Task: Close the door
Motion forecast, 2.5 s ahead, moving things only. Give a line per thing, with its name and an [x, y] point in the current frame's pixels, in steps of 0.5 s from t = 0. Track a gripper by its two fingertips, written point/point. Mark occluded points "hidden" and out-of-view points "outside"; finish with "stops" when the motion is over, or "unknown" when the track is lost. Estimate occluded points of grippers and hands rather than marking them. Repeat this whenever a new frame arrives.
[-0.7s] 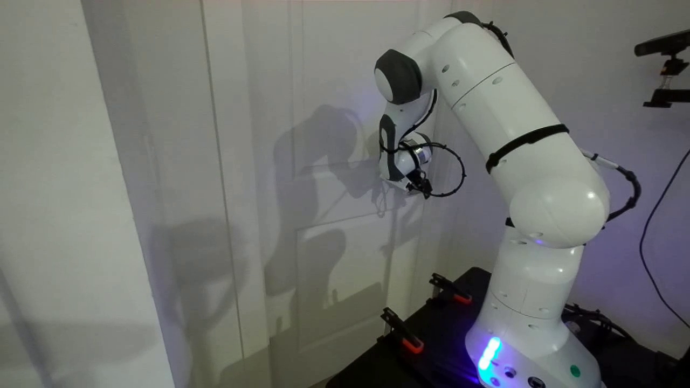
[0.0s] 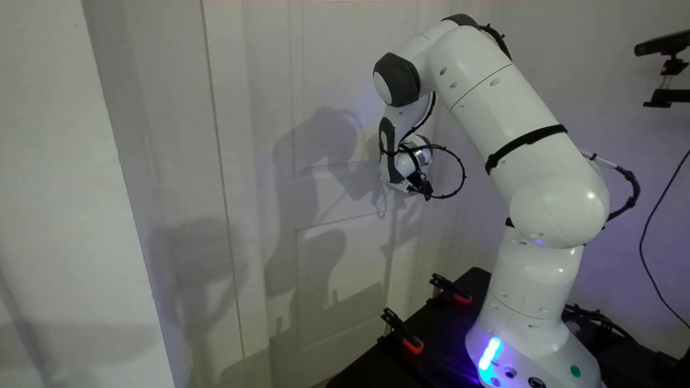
gripper: [428, 199]/[412, 191] [429, 185]/[413, 177] [426, 183]/[410, 174] [417, 182]/[398, 175] [416, 177]/[395, 174] [423, 170]/[400, 170]

